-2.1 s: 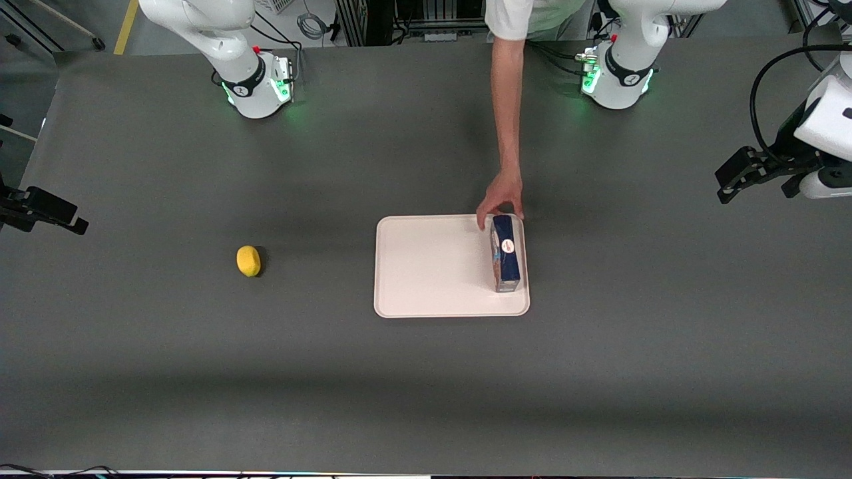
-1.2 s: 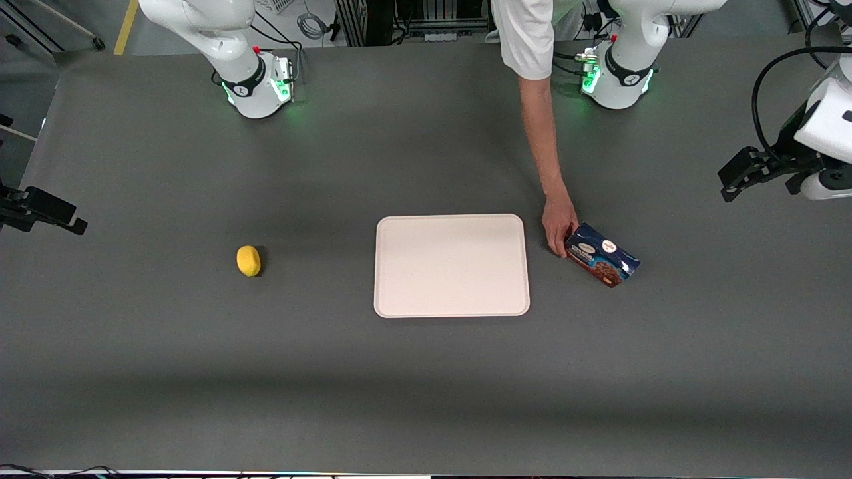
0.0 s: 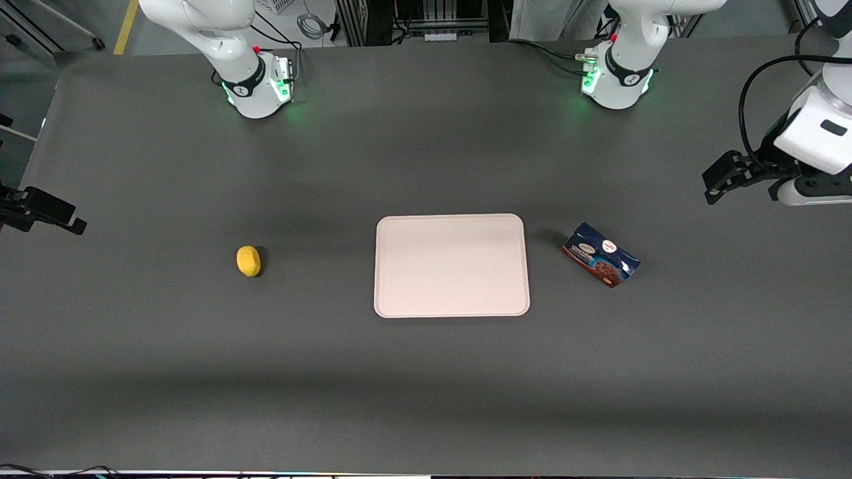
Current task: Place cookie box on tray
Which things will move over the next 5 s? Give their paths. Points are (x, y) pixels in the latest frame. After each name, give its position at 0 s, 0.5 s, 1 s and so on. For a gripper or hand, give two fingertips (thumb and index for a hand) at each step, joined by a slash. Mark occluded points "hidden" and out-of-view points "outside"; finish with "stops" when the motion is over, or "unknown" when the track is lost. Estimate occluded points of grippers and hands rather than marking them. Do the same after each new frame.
right gripper: (775, 198)/(768, 157) (770, 197)/(764, 157) (771, 197)/(765, 157) (775, 197)/(768, 158) (779, 198)/(772, 158) (778, 198)/(771, 158) (776, 196)/(769, 156) (742, 188)/(740, 150) (719, 198)/(706, 163) (699, 223)/(679, 192) (675, 239)/(655, 210)

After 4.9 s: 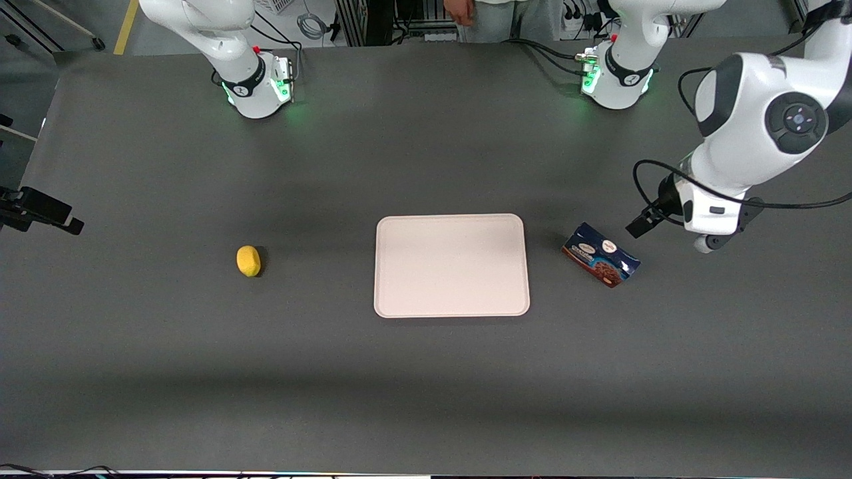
blue cookie box: (600, 254) (600, 254) (600, 254) (600, 254) (600, 254) (600, 254) (597, 256) (600, 260) (626, 251) (640, 228) (561, 244)
right gripper: (680, 236)/(660, 206) (650, 257)/(627, 230) (639, 266)/(616, 239) (630, 266)/(609, 240) (621, 269)/(600, 242) (618, 268)/(600, 243) (608, 261)/(610, 248) (609, 263)/(617, 251) (634, 251)/(645, 242) (644, 227)/(660, 224) (560, 244)/(576, 243)
human hand: (474, 16)/(470, 27) outside (502, 9)/(494, 15) (460, 14)/(455, 24) (499, 3)/(494, 9) outside outside (486, 8)/(479, 19) (483, 8)/(476, 19) stops

